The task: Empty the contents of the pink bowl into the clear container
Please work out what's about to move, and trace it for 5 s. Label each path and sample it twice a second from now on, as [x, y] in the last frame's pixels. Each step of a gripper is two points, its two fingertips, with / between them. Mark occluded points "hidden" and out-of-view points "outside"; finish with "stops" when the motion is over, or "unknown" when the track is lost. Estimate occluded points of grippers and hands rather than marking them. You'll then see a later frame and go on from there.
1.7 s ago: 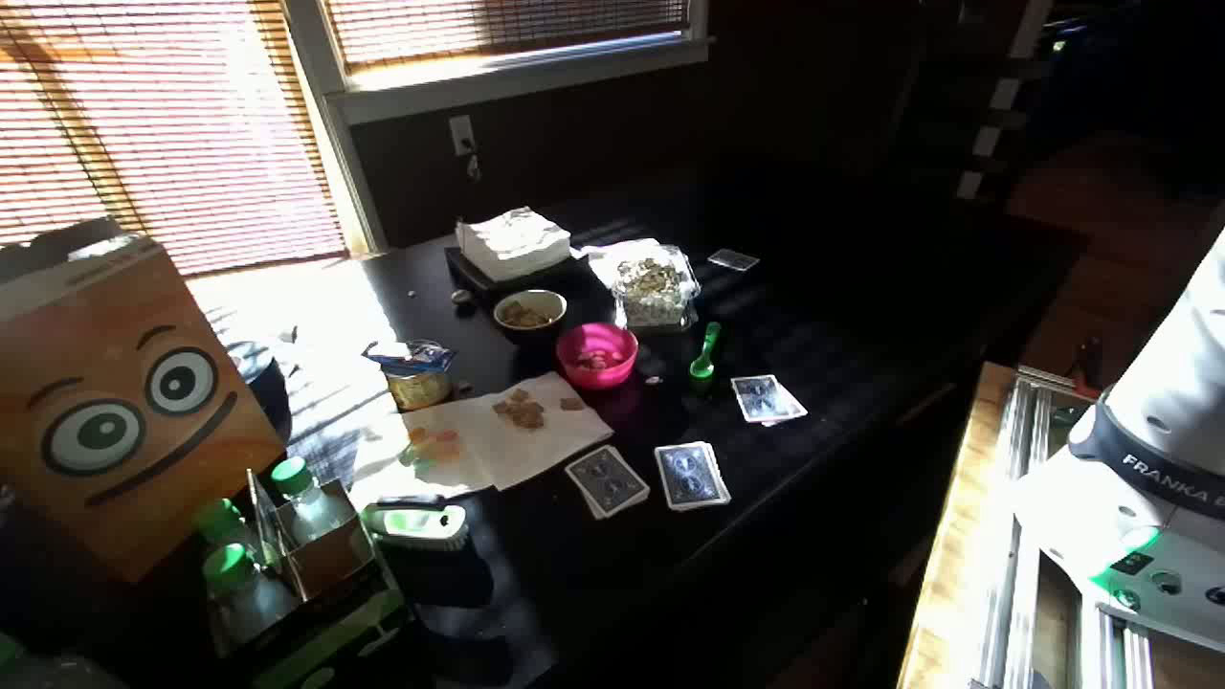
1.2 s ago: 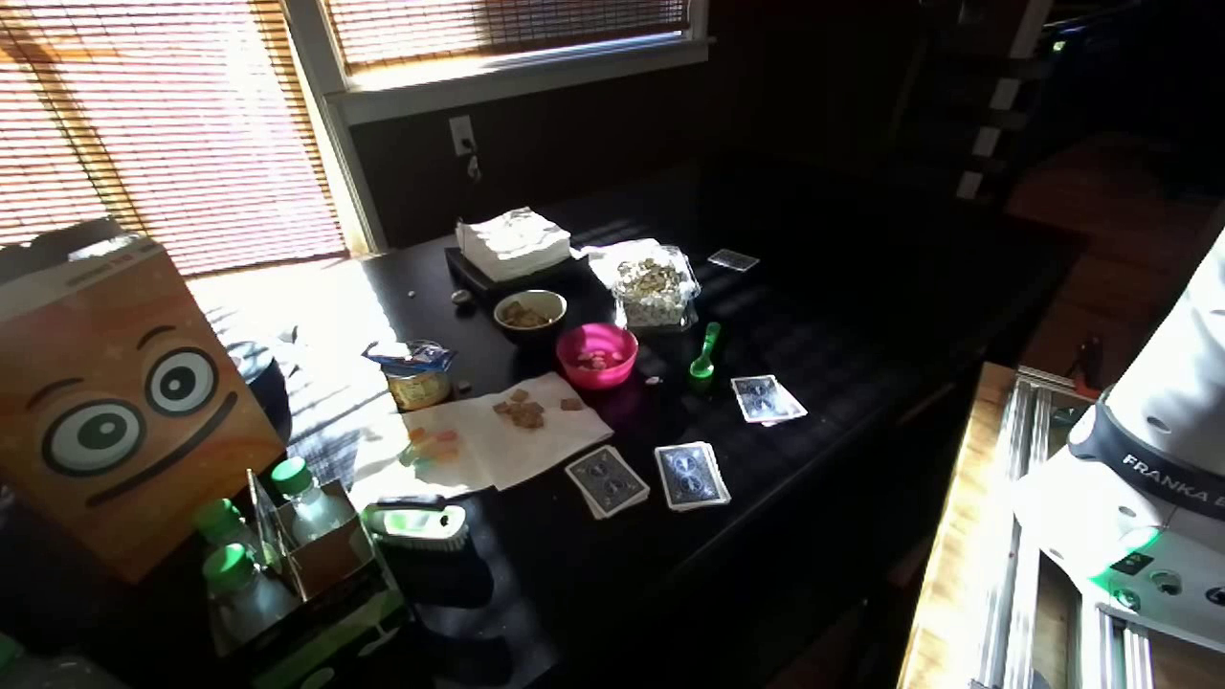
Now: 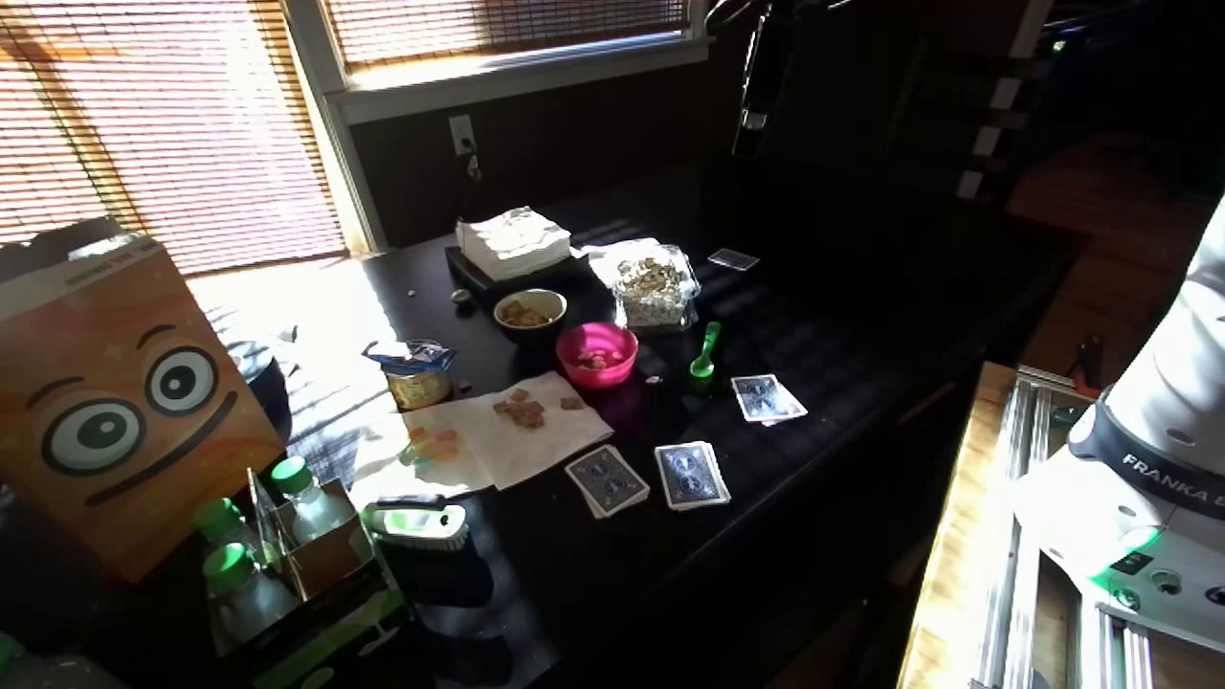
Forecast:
pink bowl: [597, 356] [597, 356] [597, 356] [597, 356] [597, 356] [597, 356] [597, 356] [596, 352] [591, 346] [580, 354] [572, 360]
gripper: [745, 137]/[743, 155] [738, 144]/[740, 164] [670, 204]/[681, 243] [657, 249]/[673, 291] [667, 294]/[680, 333] [651, 339]/[664, 379] [641, 351]/[652, 389] [640, 352]/[648, 387] [638, 354]/[645, 389] [639, 353]/[647, 388] [648, 353]/[655, 387]

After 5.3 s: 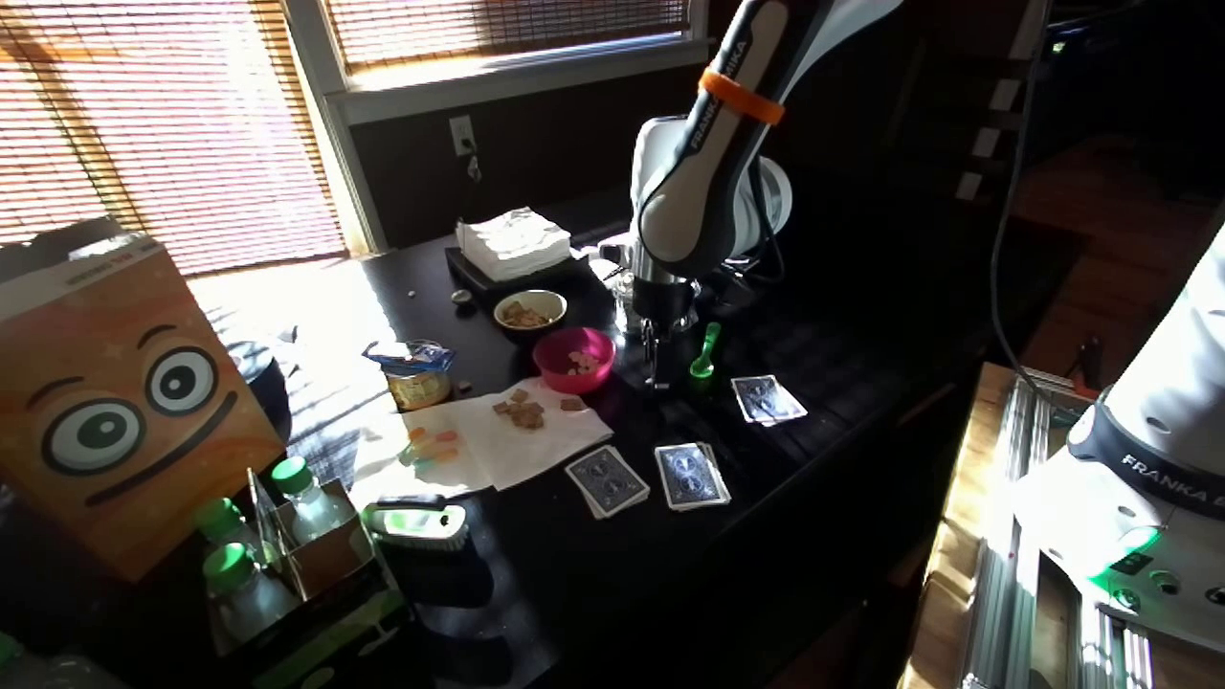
gripper: [650, 363]/[658, 397] [647, 376]/[651, 394] [645, 380]/[646, 383] [644, 379]/[644, 380] [643, 371]/[643, 373] [628, 351]/[628, 352] [582, 324]/[582, 325] [569, 326]/[573, 341] [590, 306]/[588, 336] [615, 322]/[601, 352] [614, 348]/[604, 363]

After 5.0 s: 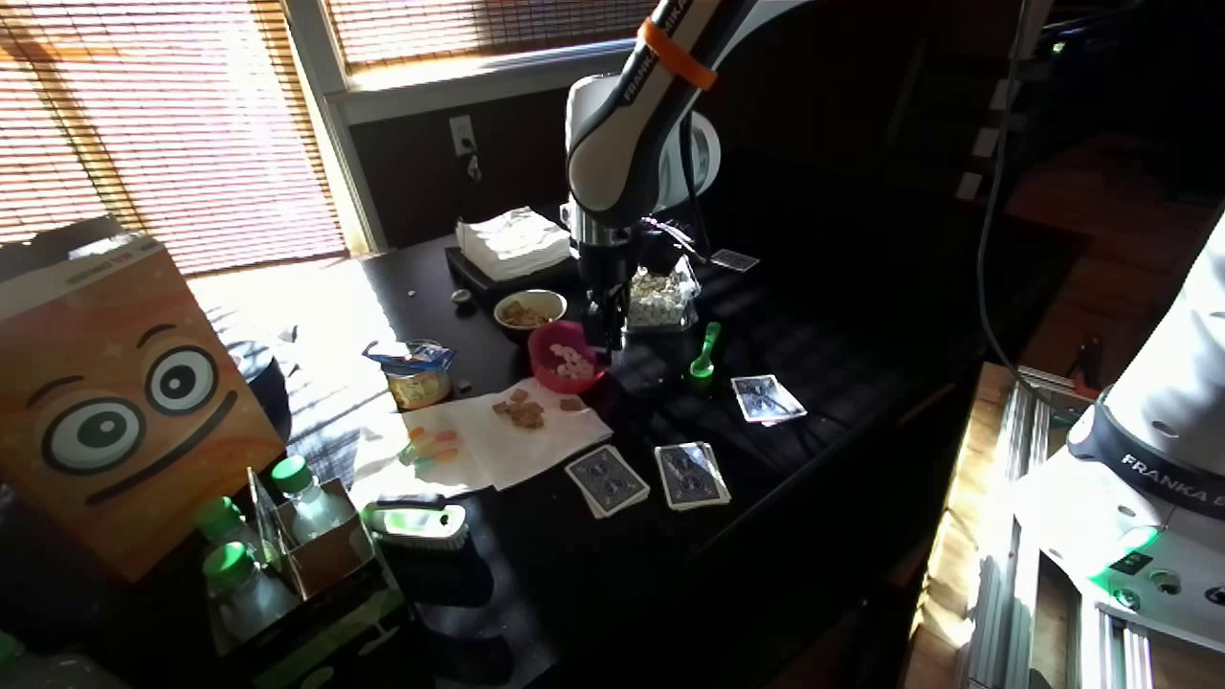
pink bowl: [569, 356] [567, 356] [561, 358] [551, 362] [544, 364] [537, 368] [534, 371] [533, 372] [530, 375] [542, 346] [585, 304]
pale cereal pieces: [572, 362] [570, 362] [567, 363] [556, 367] [547, 368] [539, 372] [536, 375] [535, 377] [532, 380] [542, 352] [584, 311]
gripper: [614, 348]/[604, 363] [615, 349]/[603, 365] [613, 346]/[597, 363] [606, 346]/[590, 361] [602, 349]/[583, 362] [596, 344]/[571, 357] [583, 347]/[555, 358] [571, 359]/[562, 363] [561, 358]/[560, 359] [566, 333]/[565, 333] [620, 286]/[619, 286]

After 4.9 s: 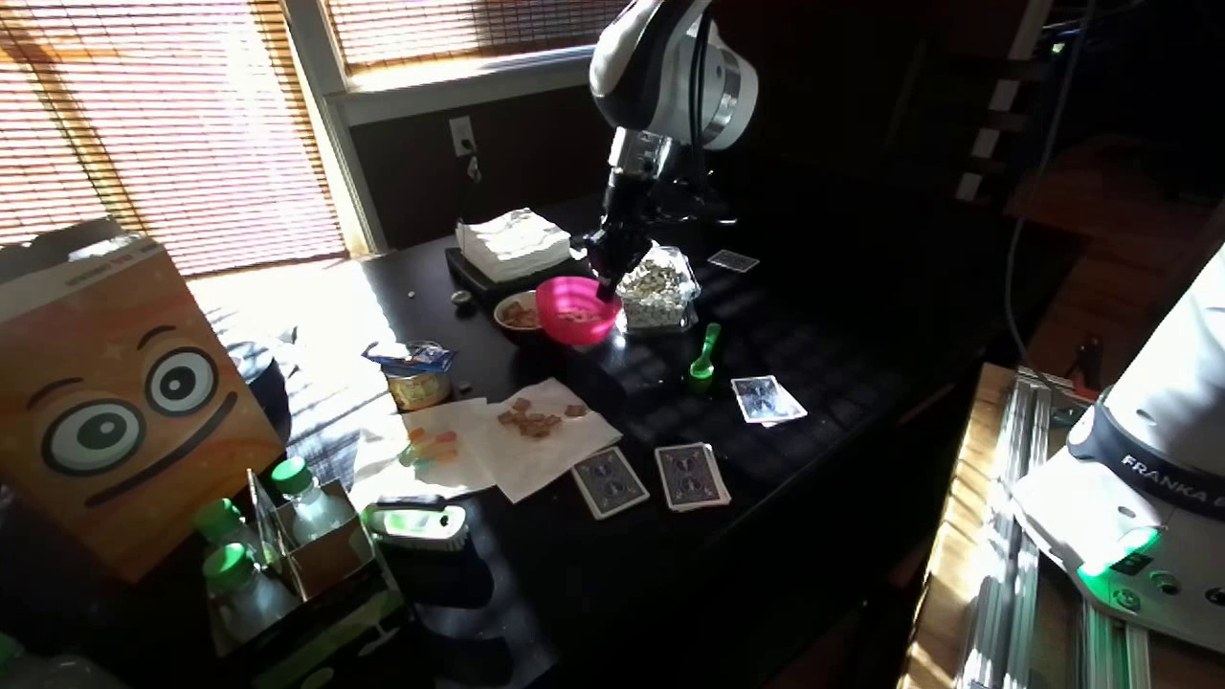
pink bowl: [578, 310] [605, 287] [639, 252] [644, 227] [645, 203] [651, 195] [651, 194] [652, 188] [646, 169] [639, 150] [633, 128]
pale cereal pieces: [576, 318] [607, 294] [642, 261] [648, 238] [649, 216] [655, 213] [655, 216] [654, 211] [647, 193] [640, 175] [631, 154]
gripper: [604, 299]/[603, 299] [635, 274]/[634, 274] [668, 246]/[666, 246] [675, 211]/[673, 211] [670, 191]/[669, 191] [673, 178]/[672, 179] [670, 171]/[669, 172] [670, 163]/[669, 164] [669, 152]/[668, 153] [663, 131]/[662, 132] [652, 94]/[651, 96]

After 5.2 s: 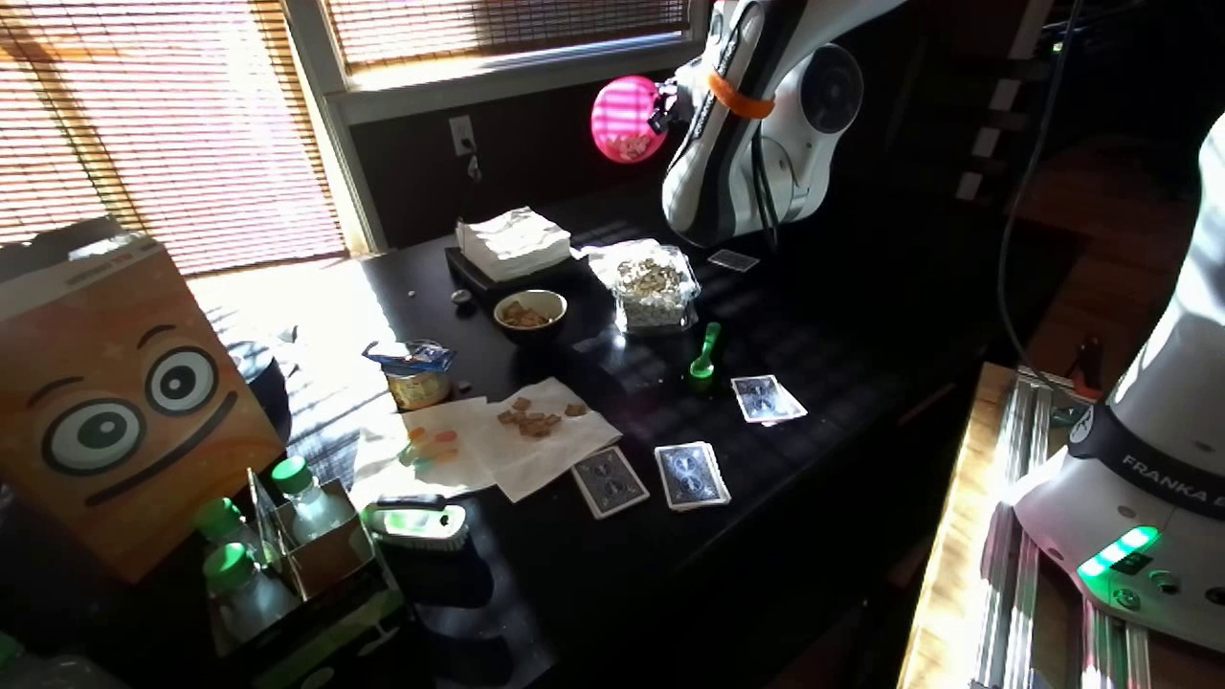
pink bowl: [630, 119] [627, 105] [629, 97] [633, 104] [637, 121] [640, 138] [631, 144] [623, 148] stops
pale cereal pieces: [628, 145] [629, 137] [631, 143] [633, 155] [637, 164] [640, 172] [635, 187] [639, 236] [647, 278] stops
gripper: [651, 91]/[650, 92] [651, 76]/[649, 78] [653, 63]/[652, 64] [660, 75]/[658, 77] [664, 98]/[663, 100] [662, 110]/[661, 112] [646, 106]/[645, 108] [637, 111]/[636, 113] [636, 114]/[635, 117] [627, 100]/[627, 102] [641, 99]/[640, 101]

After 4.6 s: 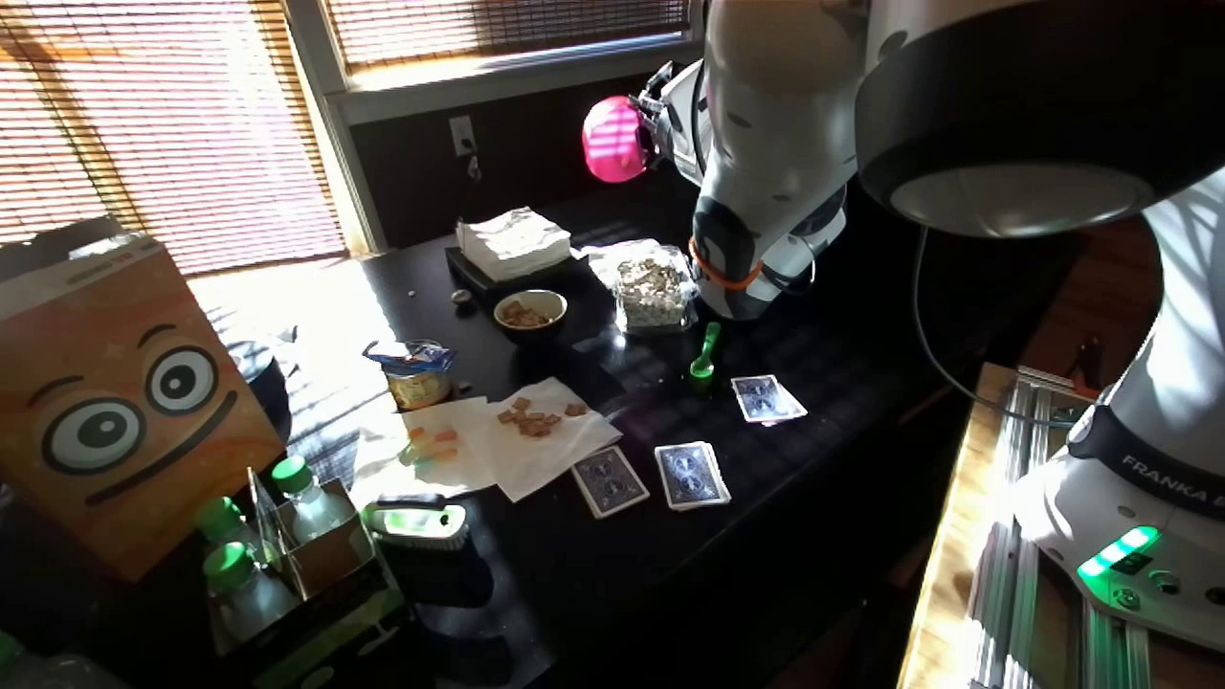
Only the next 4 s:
pink bowl: [616, 140] [623, 139] [631, 138] [635, 167] [641, 203] [671, 243] [706, 276] [744, 286] [775, 289]
gripper: [628, 102]/[628, 104] [642, 99]/[642, 101] [647, 102]/[646, 103] [645, 127]/[644, 128] [653, 178]/[652, 179] [670, 218]/[670, 219] [704, 251]/[704, 252] [741, 260]/[741, 261] [780, 267]/[780, 267]

